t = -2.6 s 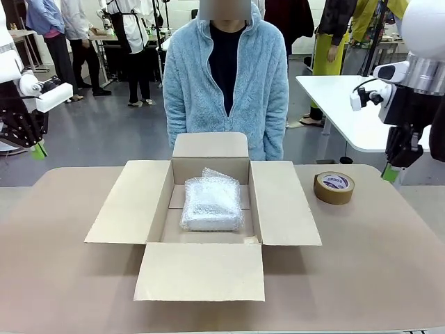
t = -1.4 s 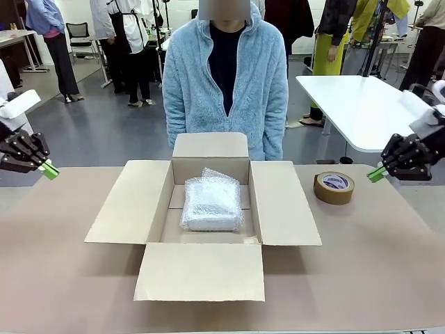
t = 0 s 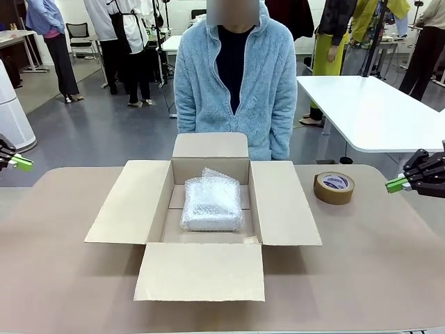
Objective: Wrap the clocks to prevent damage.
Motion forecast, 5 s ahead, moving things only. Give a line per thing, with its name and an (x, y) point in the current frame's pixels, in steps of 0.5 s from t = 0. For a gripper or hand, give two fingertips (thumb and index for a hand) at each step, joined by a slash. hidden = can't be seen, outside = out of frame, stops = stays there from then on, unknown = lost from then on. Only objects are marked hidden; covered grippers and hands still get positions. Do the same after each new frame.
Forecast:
hand on the left: outside (177, 161)/(174, 170) (170, 159)/(165, 170) (157, 193)/(146, 211) (152, 228)/(131, 251) (160, 196)/(149, 232) (172, 197)/(162, 220) (176, 171)/(169, 182) (176, 152)/(173, 159) (172, 162)/(170, 170) (167, 165)/(166, 173)
hand on the right: outside (257, 166)/(260, 175) (241, 138)/(238, 146) (228, 150)/(232, 162) (217, 161)/(227, 176) (216, 162)/(227, 178) (222, 180)/(244, 201) (224, 188)/(251, 210) (225, 188)/(251, 211) stops
robot's left gripper: (31, 168)/(31, 167) (31, 168)/(32, 168) (31, 168)/(31, 168) (31, 168)/(31, 168) (31, 168)/(31, 168) (31, 168)/(31, 168) (31, 168)/(31, 168) (31, 168)/(31, 168) (31, 168)/(32, 168) (69, 204)/(69, 204) (105, 218)/(105, 218)

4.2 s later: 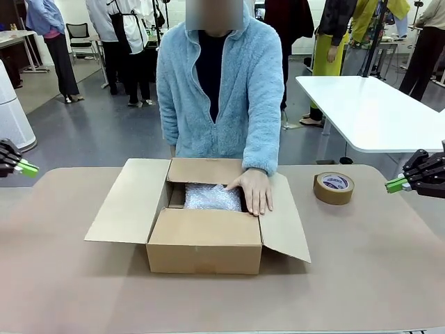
hand on the left: (178, 160)/(176, 168) (168, 164)/(167, 172) (168, 165)/(166, 173) (170, 165)/(168, 173) (172, 165)/(171, 173) (175, 165)/(174, 173) (176, 165)/(175, 173) (175, 165)/(174, 173) (174, 165)/(172, 173) (171, 165)/(169, 173) (167, 167)/(166, 175)
hand on the right: (226, 189)/(251, 212) (227, 190)/(251, 212) (227, 191)/(251, 212) (228, 192)/(250, 212) (228, 192)/(250, 212) (228, 193)/(250, 212) (229, 193)/(250, 212) (229, 194)/(250, 212) (229, 194)/(250, 212) (230, 169)/(241, 183) (232, 131)/(229, 140)
robot's left gripper: (38, 175)/(38, 175) (87, 216)/(87, 216) (113, 218)/(113, 218) (120, 222)/(120, 222) (124, 212)/(124, 212) (134, 186)/(134, 186) (156, 179)/(156, 179) (174, 185)/(174, 185) stops

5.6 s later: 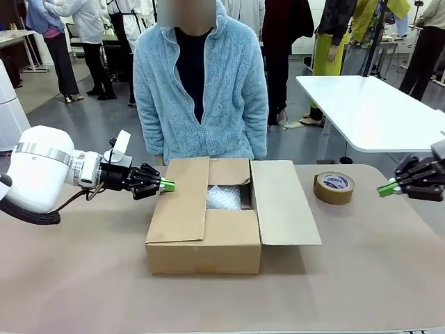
roll of brown packing tape: (334, 188) (334, 188) (334, 188) (334, 188) (331, 186) (300, 161) (258, 128) (239, 126) (229, 128) (226, 132) (219, 133)
hand on the left: (165, 170)/(163, 177) (169, 169)/(167, 177) (175, 166)/(173, 175) (179, 164)/(177, 172) (182, 162)/(180, 171) (187, 161)/(185, 169) (191, 160)/(188, 168) (184, 162)/(181, 170) (178, 164)/(176, 172) (172, 165)/(170, 173) (198, 134)/(195, 138)
hand on the right: outside outside outside outside (320, 171)/(333, 178) (290, 150)/(297, 157) (248, 122)/(250, 130) (230, 117)/(236, 127) (222, 115)/(229, 126) (220, 115)/(227, 126) (216, 116)/(221, 127)
robot's right gripper: (375, 194)/(375, 194) (326, 209)/(326, 209) (303, 207)/(303, 207) (299, 197)/(299, 197) (296, 174)/(296, 174) (276, 171)/(276, 171) (259, 169)/(259, 170) (249, 178)/(249, 178) (242, 187)/(242, 187) (245, 191)/(245, 191) (247, 192)/(247, 192)

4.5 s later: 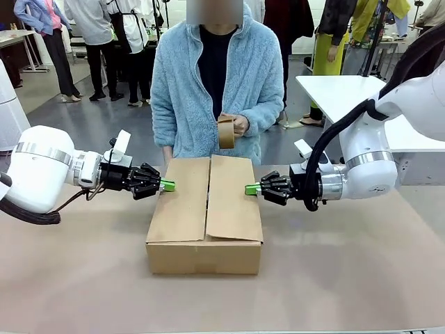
roll of brown packing tape: (226, 132) (219, 133) (216, 135) (212, 147) (208, 160) (209, 165) (205, 164) (204, 164) (203, 164) (203, 162) (205, 159)
hand on the left: (172, 165)/(170, 173) (198, 134)/(195, 138) (216, 122)/(216, 127) (211, 138)/(212, 145) (207, 153)/(209, 163) (206, 182)/(208, 193) (202, 229)/(200, 238) (202, 249)/(200, 260) (209, 256)/(203, 267) (226, 243)/(210, 253) (227, 245)/(209, 262)
hand on the right: (220, 115)/(227, 126) (216, 116)/(221, 127) (213, 117)/(218, 129) (208, 128)/(215, 142) (204, 138)/(211, 155) (203, 143)/(214, 157) (201, 143)/(211, 157) (200, 144)/(210, 156) (200, 144)/(210, 155) (200, 143)/(210, 155) (203, 140)/(211, 152)

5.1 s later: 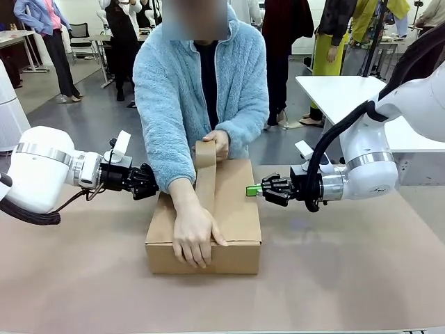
roll of brown packing tape: (205, 159) (207, 146) (206, 140) (208, 147) (210, 155) (210, 158) (213, 154) (252, 158) (308, 176) (315, 181) (320, 185)
hand on the left: (227, 245)/(209, 264) (227, 245)/(209, 264) (226, 244)/(209, 263) (227, 241)/(210, 264) (229, 240)/(211, 274) (227, 193)/(221, 216) (225, 157)/(229, 169) (223, 158)/(231, 166) (215, 160)/(221, 167) (197, 161)/(198, 168) (182, 162)/(179, 170)
hand on the right: (203, 139)/(211, 151) (203, 128)/(212, 139) (204, 120)/(211, 130) (206, 134)/(214, 144) (207, 148)/(216, 155) (208, 151)/(216, 158) (210, 146)/(217, 155) (245, 151)/(254, 158) (293, 167)/(305, 171) outside outside

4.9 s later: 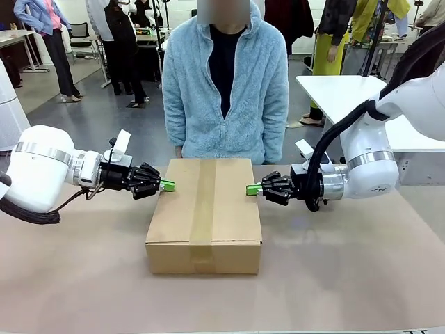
brown cardboard box: (205, 217) (205, 217) (205, 217) (205, 217) (205, 217) (204, 214) (217, 195) (252, 160) (286, 126) (314, 104) (332, 101)
hand on the left: (183, 161)/(180, 169) (179, 164)/(177, 171) (175, 163)/(173, 171) (173, 152)/(169, 157) (173, 150)/(166, 161) (173, 154)/(165, 175) (186, 142)/(180, 160) (221, 124)/(223, 139) (256, 106)/(265, 118) (293, 96)/(305, 106) (333, 99)/(342, 107)
hand on the right: outside outside outside outside (250, 149)/(254, 162) (245, 153)/(254, 177) (249, 140)/(261, 158) (268, 118)/(282, 132) (286, 97)/(303, 106) (304, 85)/(321, 90) (321, 88)/(335, 92)
robot's left gripper: (174, 187)/(174, 187) (153, 165)/(153, 164) (99, 160)/(100, 160) (84, 155)/(84, 155) (86, 156)/(86, 156) (86, 156)/(86, 156) (76, 163)/(86, 141) (72, 163)/(84, 136) stops
robot's right gripper: (246, 191)/(246, 191) (259, 164)/(259, 164) (288, 160)/(288, 161) (292, 165)/(292, 165) (293, 162)/(293, 162) (293, 162)/(293, 162) (298, 150)/(294, 168) (294, 153)/(290, 169) (295, 150)/(291, 172) (295, 150)/(291, 172) (299, 147)/(294, 167)

